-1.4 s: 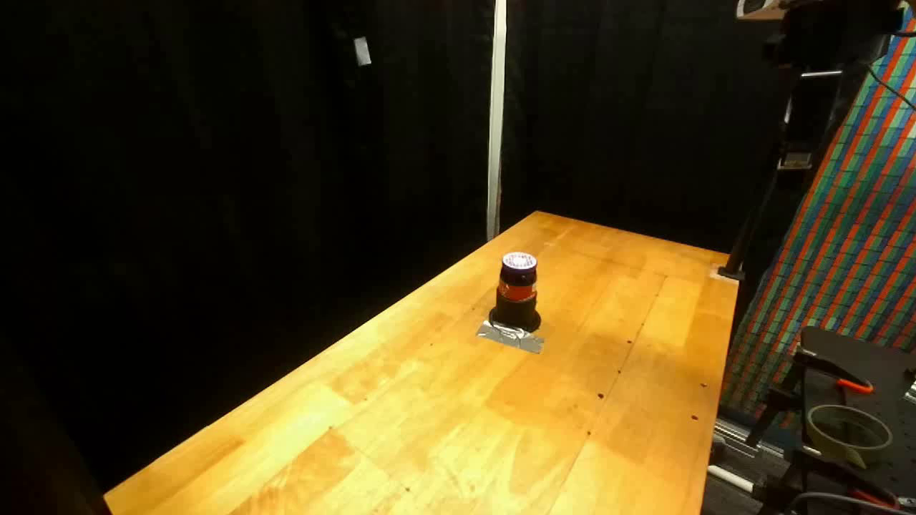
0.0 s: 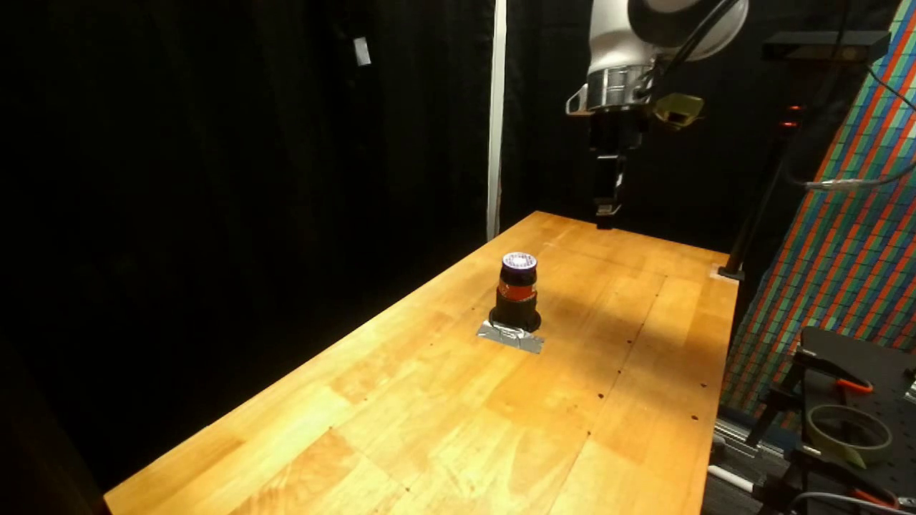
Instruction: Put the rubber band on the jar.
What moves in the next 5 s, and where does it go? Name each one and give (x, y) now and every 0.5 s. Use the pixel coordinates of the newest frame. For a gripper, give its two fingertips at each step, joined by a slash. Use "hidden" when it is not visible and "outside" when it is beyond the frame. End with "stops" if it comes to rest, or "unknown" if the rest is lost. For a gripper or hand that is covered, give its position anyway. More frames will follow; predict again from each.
thin rubber band: (605, 216) (568, 232) (530, 247) (507, 261) (518, 264) (529, 267) (534, 267) (535, 267) (540, 267) (545, 267) (533, 270)
gripper: (614, 218)/(608, 227) (544, 245)/(533, 255) (516, 248)/(501, 261) (515, 260)/(501, 274) (526, 266)/(514, 282) (554, 264)/(543, 280) (567, 268)/(559, 281) (556, 274)/(554, 279) (566, 276)/(566, 281) (576, 268)/(577, 273) (588, 277)/(588, 281)

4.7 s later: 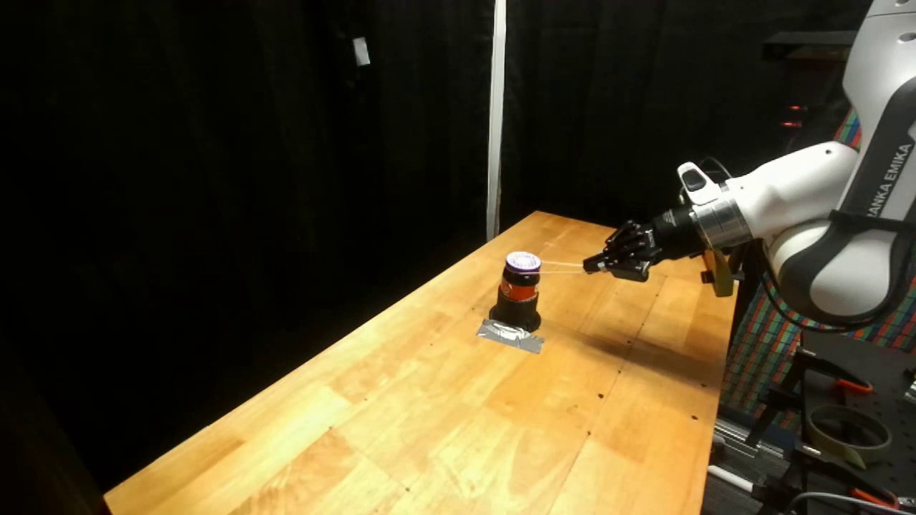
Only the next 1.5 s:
thin rubber band: (548, 267) (520, 272) stops
gripper: (584, 267)/(584, 271) (589, 284)/(589, 289) (592, 292)/(592, 296) (621, 274)/(620, 293)

